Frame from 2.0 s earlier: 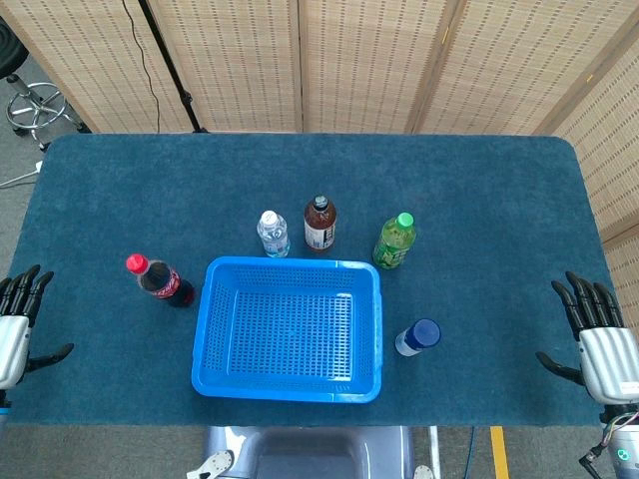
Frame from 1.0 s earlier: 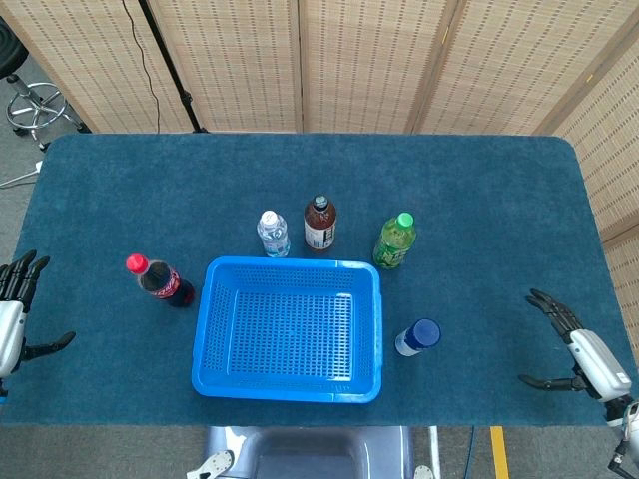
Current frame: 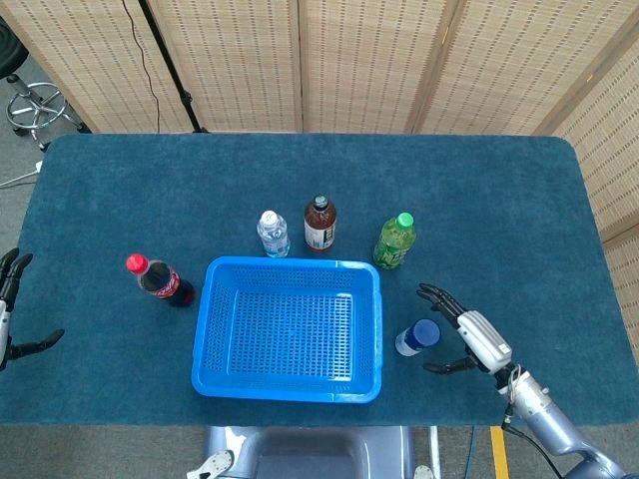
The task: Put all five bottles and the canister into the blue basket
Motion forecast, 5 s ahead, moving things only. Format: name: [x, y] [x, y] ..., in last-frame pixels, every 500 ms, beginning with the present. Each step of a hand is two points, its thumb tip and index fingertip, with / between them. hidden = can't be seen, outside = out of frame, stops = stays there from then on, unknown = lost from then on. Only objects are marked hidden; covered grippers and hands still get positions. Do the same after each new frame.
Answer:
white canister with blue lid: [417, 337] [421, 343] [420, 321] [357, 325] [345, 373] [349, 363] stops
left robot hand: [64, 330]/[32, 255] [60, 331]/[27, 255] [58, 331]/[23, 256] [59, 331]/[25, 256] [56, 334]/[22, 257] [58, 334]/[25, 259] [55, 335]/[20, 259] [48, 342]/[12, 266] [43, 340]/[4, 264] stops
right robot hand: [423, 366]/[417, 292] [419, 355]/[422, 326] [417, 337]/[423, 306] [354, 341]/[353, 309] [342, 392]/[334, 361] [368, 372]/[351, 294] [433, 302]/[451, 218] [421, 266]/[442, 196] [392, 264]/[409, 199] [382, 256]/[393, 210] [381, 243]/[393, 213]

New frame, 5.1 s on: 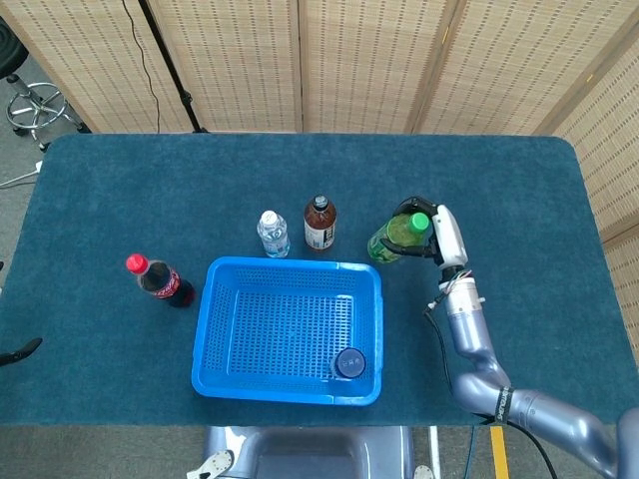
green soda bottle: [397, 237] [357, 268] [349, 297] [348, 312] [329, 318] stops
brown tea bottle: [319, 225] [319, 225] [319, 225] [319, 225] [319, 225] [319, 225] [319, 225] [318, 226] [315, 228] [327, 230] [347, 265]
left robot hand: [42, 339]/[3, 262] [44, 339]/[6, 263] [42, 339]/[5, 263] [44, 340]/[6, 264] [44, 337]/[5, 261] [47, 329]/[8, 256] [49, 325]/[10, 252] [49, 323]/[11, 250] [51, 324]/[13, 251] [57, 326]/[22, 254] [65, 329]/[35, 256]
right robot hand: [381, 241]/[393, 214] [343, 276]/[351, 246] [336, 306]/[338, 272] [356, 316]/[350, 258] [375, 277]/[383, 196] [361, 255]/[367, 182] [331, 243]/[338, 176] [320, 235]/[328, 178] [315, 236]/[320, 201] [331, 244]/[334, 201] [353, 283]/[349, 239]

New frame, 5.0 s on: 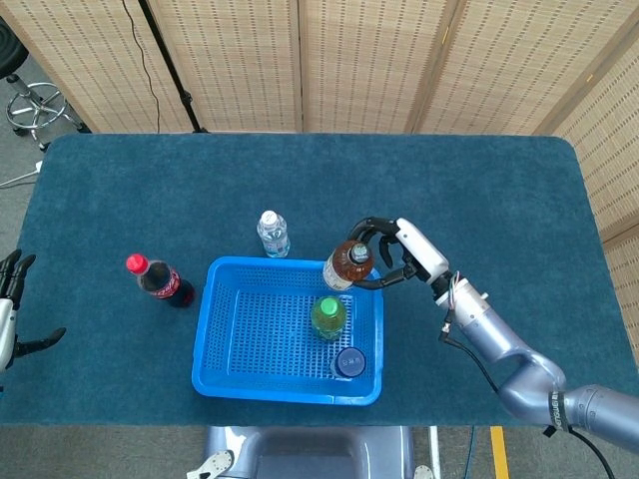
green soda bottle: [329, 318] [326, 326] [325, 328] [323, 336] [316, 347] stops
brown tea bottle: [347, 265] [351, 288] [353, 297] [310, 291] [292, 323] stops
cola bottle with red cap: [163, 281] [163, 281] [163, 281] [163, 281] [163, 281] [163, 281] [162, 281] [147, 275] [164, 275] [221, 282] [264, 286]
left robot hand: [65, 329]/[35, 256] [62, 330]/[30, 257] [65, 331]/[34, 257] [75, 327]/[47, 252] [96, 321]/[75, 246] [145, 314]/[126, 246] [172, 299]/[167, 256] [166, 286]/[169, 260] [185, 290]/[190, 264] [232, 303]/[235, 249] [258, 300]/[251, 221]
right robot hand: [353, 283]/[349, 239] [356, 304]/[351, 262] [365, 314]/[355, 272] [404, 295]/[402, 217] [502, 327]/[518, 252] [524, 346]/[546, 274] [530, 347]/[550, 275] [530, 347]/[547, 276] [526, 349]/[541, 277] [524, 351]/[539, 278] [522, 351]/[535, 279]

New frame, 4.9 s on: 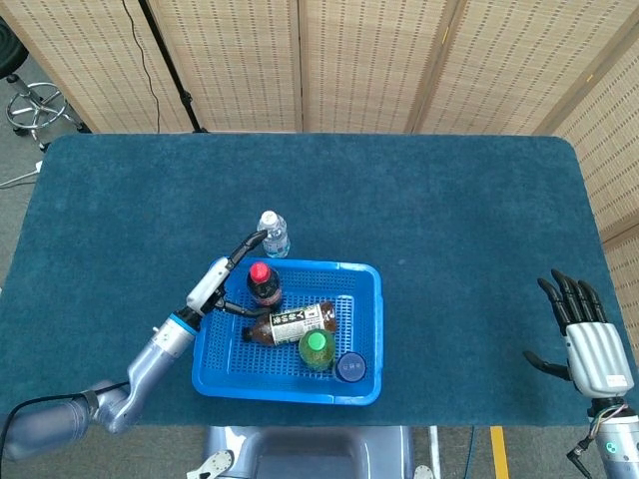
clear water bottle: [274, 235] [274, 235] [274, 235] [274, 232] [276, 224] [217, 223] [168, 269] [212, 333] [256, 354] [235, 361] [234, 361]
left robot hand: [268, 312]/[267, 234] [243, 269]/[230, 195] [253, 249]/[243, 183] [275, 249]/[272, 195] [284, 234]/[287, 205] [226, 234]/[233, 208] [174, 284]/[187, 256] [215, 350]/[232, 322] [260, 375]/[283, 345] [226, 372]/[253, 302] [144, 359]/[154, 284]
right robot hand: [523, 352]/[538, 279] [518, 350]/[529, 278] [513, 349]/[522, 278] [512, 348]/[520, 278] [515, 347]/[524, 277] [511, 349]/[520, 278] [506, 353]/[513, 283] [505, 357]/[512, 286] [509, 359]/[518, 287] [511, 358]/[520, 286] [517, 356]/[529, 285]

